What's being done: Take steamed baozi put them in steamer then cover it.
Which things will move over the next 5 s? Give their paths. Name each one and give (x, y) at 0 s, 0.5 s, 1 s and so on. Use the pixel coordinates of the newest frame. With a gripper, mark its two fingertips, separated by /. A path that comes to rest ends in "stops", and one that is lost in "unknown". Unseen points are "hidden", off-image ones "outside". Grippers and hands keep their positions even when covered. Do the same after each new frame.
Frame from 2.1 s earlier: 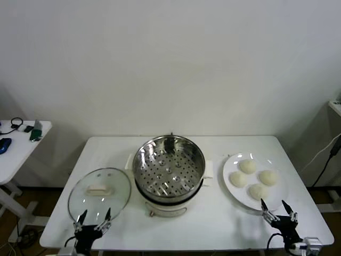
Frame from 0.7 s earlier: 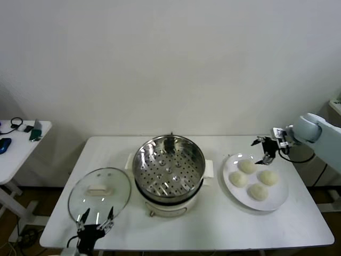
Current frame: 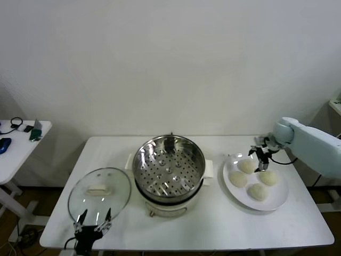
white baozi: (247, 166) (244, 157) (240, 148) (237, 139) (214, 144) (190, 149) (171, 153) stops
robot's right gripper: (248, 155)/(253, 171) (248, 157)/(252, 172) (246, 156)/(249, 169) (222, 122)/(230, 136) (176, 133)/(192, 143) (166, 147)/(182, 151) (165, 151)/(180, 155) (165, 148)/(184, 154) (215, 131)/(230, 148) (246, 154)/(253, 173) (239, 167)/(244, 185)

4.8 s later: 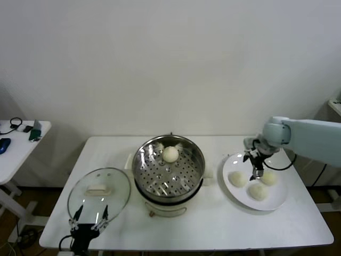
white baozi: (238, 179) (237, 179) (238, 174) (230, 162) (189, 151) (161, 152) (156, 166) (154, 168) stops
robot's right gripper: (243, 164)/(248, 182) (238, 168)/(242, 186) (238, 171)/(241, 185) (233, 139)/(238, 153) (180, 123)/(185, 140) (158, 150)/(164, 165) (152, 158)/(159, 175) (169, 143)/(178, 162) (241, 145)/(251, 164) (261, 173)/(270, 193) (258, 179)/(265, 199)

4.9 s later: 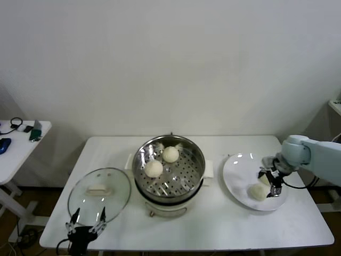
white baozi: (258, 191) (258, 191) (239, 163) (220, 134) (180, 164) (171, 183) (168, 186) stops
robot's right gripper: (259, 178)/(267, 197) (257, 183)/(263, 199) (252, 172)/(258, 186) (206, 126)/(220, 139) (165, 162)/(185, 166) (163, 182)/(181, 182) (157, 181)/(179, 181) (197, 140)/(217, 150) (258, 144)/(271, 161) (268, 159)/(278, 176) (265, 168)/(273, 183)

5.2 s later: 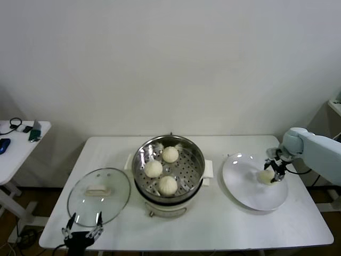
white baozi: (267, 177) (267, 167) (226, 134) (193, 155) (187, 166) (183, 167) stops
robot's left gripper: (75, 213)/(100, 211) (76, 211)/(101, 210) (76, 208)/(102, 207) (75, 207)/(101, 206) (74, 208)/(99, 206) (74, 207)/(99, 205) (76, 206)/(101, 204) (73, 200)/(99, 199) (72, 189)/(98, 190) (69, 180)/(94, 184) (62, 174)/(83, 182)
robot's right gripper: (266, 169)/(272, 182) (263, 158)/(268, 170) (221, 126)/(226, 140) (192, 148)/(198, 163) (186, 158)/(192, 172) (181, 159)/(188, 173) (185, 143)/(192, 162) (197, 104)/(189, 123) (239, 110)/(224, 121) (274, 150)/(255, 155) (276, 182)/(256, 183)

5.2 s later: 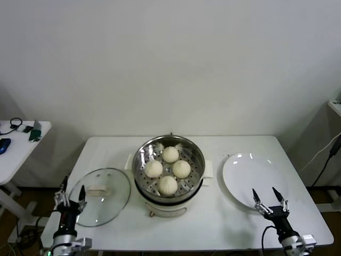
glass lid with white handle: (99, 197) (99, 197) (99, 197) (99, 197) (97, 196) (85, 183) (102, 173) (128, 164) (153, 159) (173, 164) (171, 165)
robot's left gripper: (68, 176)/(84, 185) (83, 184)/(93, 194) (89, 182)/(96, 192) (92, 177)/(97, 186) (94, 182)/(96, 184) (83, 172)/(84, 172) (74, 144)/(75, 145) (113, 135)/(114, 137) (147, 138)/(148, 139) (168, 144)/(168, 146) (169, 146)/(169, 148)
robot's right gripper: (273, 187)/(253, 188) (271, 192)/(251, 192) (271, 193)/(251, 193) (270, 194)/(250, 194) (269, 194)/(248, 194) (271, 191)/(250, 192) (272, 189)/(251, 190) (271, 187)/(250, 188) (271, 187)/(251, 188) (273, 188)/(253, 188) (274, 189)/(253, 189)

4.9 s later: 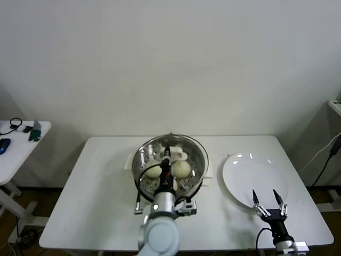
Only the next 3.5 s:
robot's left gripper: (169, 146)/(169, 147) (166, 147)/(166, 148) (165, 148)/(165, 149) (164, 149)/(164, 150) (163, 147)/(165, 154) (157, 146)/(164, 162) (117, 150)/(139, 162) (83, 174)/(108, 177)

